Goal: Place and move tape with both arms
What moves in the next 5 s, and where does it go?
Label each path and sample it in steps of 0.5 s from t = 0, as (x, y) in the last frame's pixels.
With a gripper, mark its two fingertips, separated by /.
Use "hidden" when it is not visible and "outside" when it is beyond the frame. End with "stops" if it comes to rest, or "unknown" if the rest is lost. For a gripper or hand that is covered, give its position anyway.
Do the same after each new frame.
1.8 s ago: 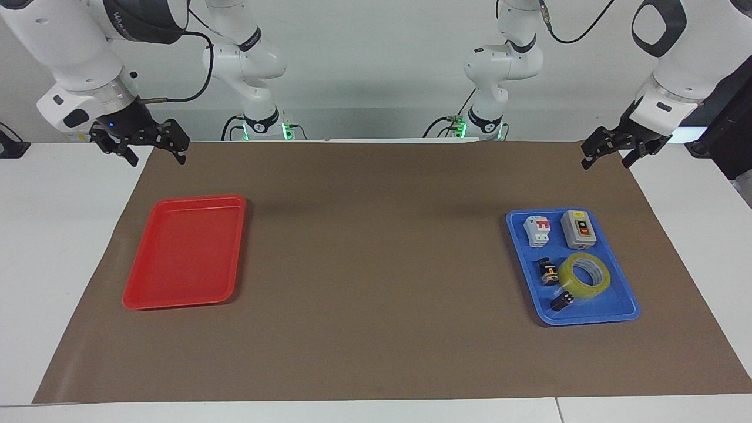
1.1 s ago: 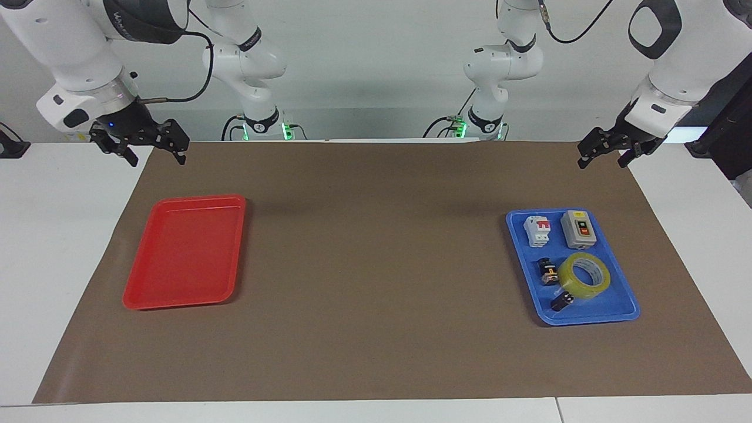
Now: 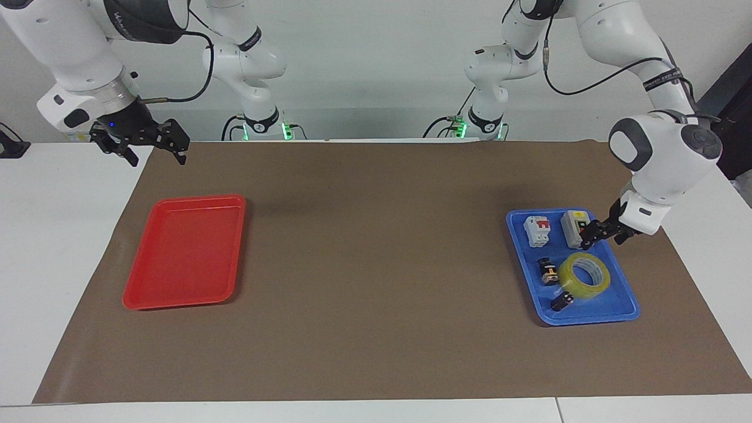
yellow tape roll: (584, 275) (584, 275) (584, 275) (584, 275) (582, 270) (566, 257) (492, 250) (423, 250) (398, 248) (386, 247) (387, 247)
robot's left gripper: (589, 245)/(621, 239) (587, 260)/(616, 252) (584, 269)/(611, 260) (584, 273)/(606, 265) (594, 270)/(600, 268) (593, 253)/(600, 251) (504, 250)/(511, 248) (436, 252)/(443, 250) (399, 249)/(406, 247) (395, 253)/(418, 248) (461, 231)/(494, 223)
robot's right gripper: (137, 162)/(181, 161) (137, 162)/(181, 161) (137, 162)/(181, 161) (137, 162)/(181, 161) (137, 162)/(181, 161) (137, 162)/(182, 161) (139, 163)/(183, 161) (138, 163)/(182, 161) (138, 162)/(182, 161) (139, 161)/(183, 160) (198, 179)/(241, 176)

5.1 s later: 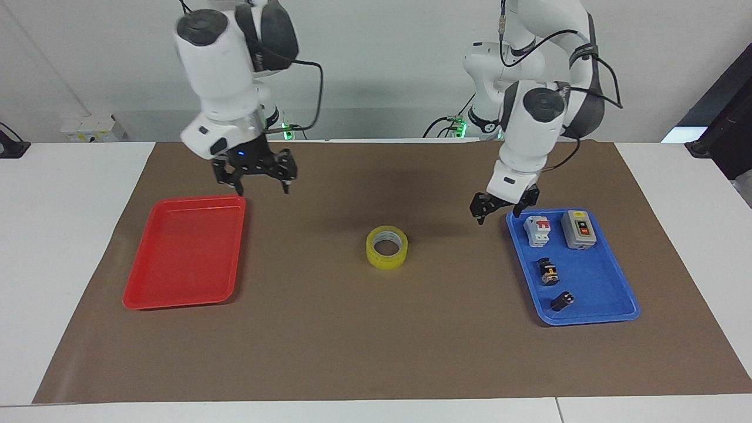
yellow tape roll: (387, 247) (387, 247) (387, 247) (387, 247) (385, 246) (352, 242) (225, 241) (202, 242) (190, 243) stops
robot's left gripper: (484, 222)/(517, 215) (562, 194)/(597, 189) (589, 171)/(625, 167) stops
robot's right gripper: (245, 193)/(287, 191) (338, 240)/(373, 240) (350, 242)/(383, 241) (356, 243)/(377, 242) (359, 244)/(377, 243) (345, 244)/(353, 244) (198, 242)/(206, 242) (168, 248)/(176, 247) (166, 245)/(174, 244) (160, 244)/(175, 243) (130, 212)/(171, 207)

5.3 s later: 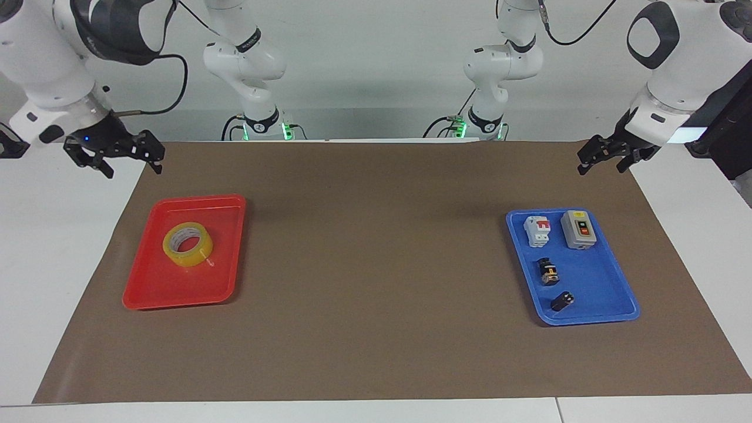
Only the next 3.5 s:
robot's right gripper: (112, 174)/(157, 170) (113, 152)/(158, 150) (122, 155)/(167, 153) (132, 156)/(177, 153) (127, 156)/(172, 153) (140, 158)/(185, 156) (127, 156)/(171, 156) (126, 156)/(170, 155)

